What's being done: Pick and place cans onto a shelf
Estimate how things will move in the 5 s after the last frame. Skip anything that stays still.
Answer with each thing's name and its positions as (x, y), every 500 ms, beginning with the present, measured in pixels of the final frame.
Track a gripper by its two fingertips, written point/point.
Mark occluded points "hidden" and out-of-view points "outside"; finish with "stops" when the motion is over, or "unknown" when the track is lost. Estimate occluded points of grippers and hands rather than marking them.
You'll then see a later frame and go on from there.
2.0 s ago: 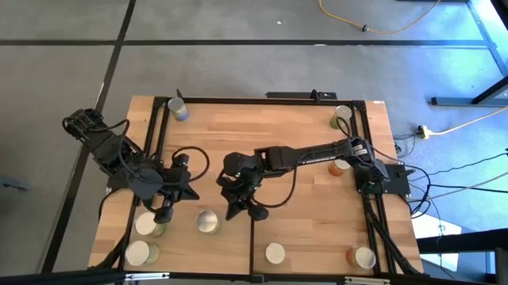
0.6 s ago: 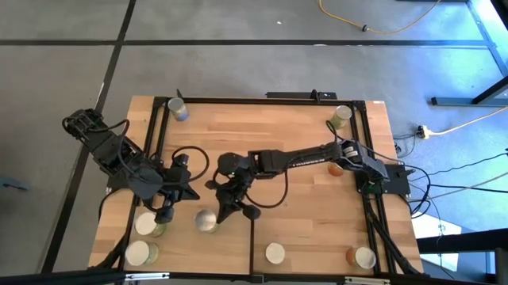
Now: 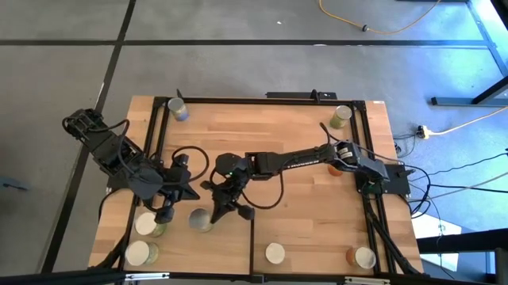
green can with silver lid: (202, 220) (201, 220) (200, 220) (198, 221) (194, 222) (190, 223) (187, 223) (185, 222) stops
robot's left gripper: (199, 199)/(199, 199) (199, 199)/(199, 199) (199, 199)/(199, 199) (199, 199)/(199, 199) (199, 198)/(199, 198) (199, 198)/(199, 198) (199, 198)/(199, 198) (199, 198)/(199, 198) (199, 198)/(199, 198) (199, 197)/(199, 197) (193, 174)/(193, 174)
robot's right gripper: (212, 224)/(212, 224) (215, 221)/(215, 221) (215, 219)/(215, 219) (210, 221)/(210, 221) (205, 223)/(205, 223) (201, 224)/(201, 224) (198, 225)/(198, 225) (196, 226)/(196, 226) (194, 226)/(194, 226) (199, 224)/(199, 224) (213, 199)/(213, 199)

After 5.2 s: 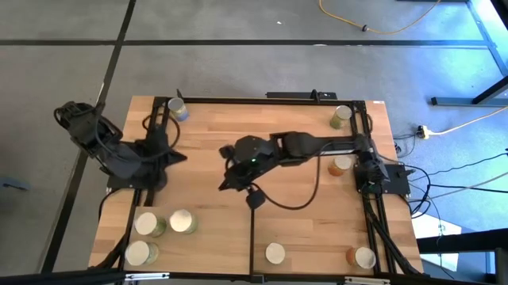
robot's left gripper: (187, 158)/(187, 158) (173, 121)/(173, 121) (155, 103)/(155, 103) (146, 103)/(146, 103) (154, 105)/(154, 105) (169, 113)/(171, 114) (157, 85)/(160, 86) (176, 104)/(178, 105) (176, 111)/(178, 112) (172, 119)/(174, 120) (171, 120)/(172, 121)
robot's right gripper: (220, 189)/(220, 189) (233, 166)/(233, 165) (235, 165)/(235, 164) (236, 166)/(236, 165) (239, 159)/(239, 159) (243, 144)/(243, 144) (248, 136)/(248, 135) stops

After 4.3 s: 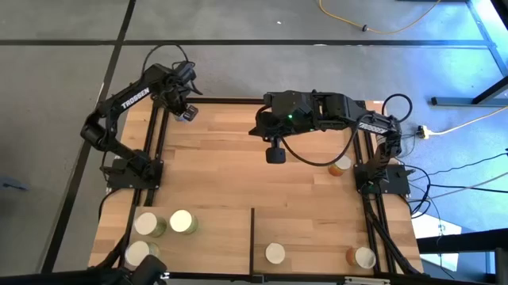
robot's left gripper: (178, 114)/(180, 115) (171, 122)/(173, 123) (171, 122)/(173, 123) (161, 116)/(163, 117) (161, 109)/(163, 110) (170, 115)/(172, 116) (178, 124)/(179, 124) (174, 119)/(175, 119) (180, 126)/(180, 127) (174, 126)/(175, 127) (173, 115)/(176, 116)

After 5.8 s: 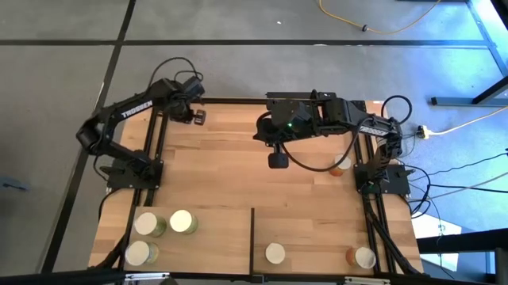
robot's left gripper: (185, 122)/(187, 122) (183, 114)/(186, 114) (185, 112)/(188, 113) (177, 104)/(180, 104) (186, 104)/(186, 104) (173, 105)/(173, 105) (172, 105)/(172, 105) (175, 108)/(175, 108) stops
robot's right gripper: (254, 139)/(254, 138) (255, 139)/(255, 138) (249, 120)/(249, 120) (236, 116)/(236, 116) (239, 119)/(239, 118) stops

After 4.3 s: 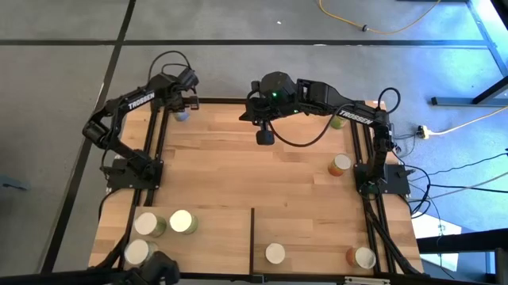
robot's left gripper: (177, 110)/(177, 110) (179, 109)/(179, 109) (179, 109)/(179, 109) (178, 108)/(178, 108) (179, 108)/(179, 108) (179, 110)/(179, 110) (178, 109)/(178, 109) (178, 108)/(178, 108) (179, 108)/(179, 108) (180, 103)/(180, 103) (168, 97)/(168, 97)
robot's right gripper: (240, 120)/(240, 119) (240, 120)/(240, 119) (240, 120)/(240, 119) (241, 121)/(241, 120) (243, 122)/(242, 121) (243, 122)/(242, 121) (243, 122)/(243, 121) (244, 123)/(244, 122) (245, 124)/(245, 123) (242, 121)/(242, 121) (224, 120)/(224, 119)

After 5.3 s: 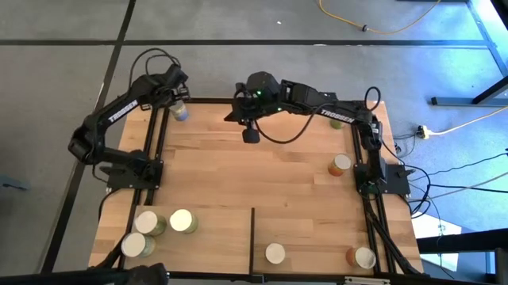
robot's left gripper: (168, 101)/(168, 101) (181, 99)/(181, 99) (180, 105)/(180, 105) (181, 107)/(181, 107) (183, 110)/(183, 110) (185, 113)/(185, 113) (183, 110)/(183, 110) (181, 101)/(181, 101) (179, 108)/(179, 108) stops

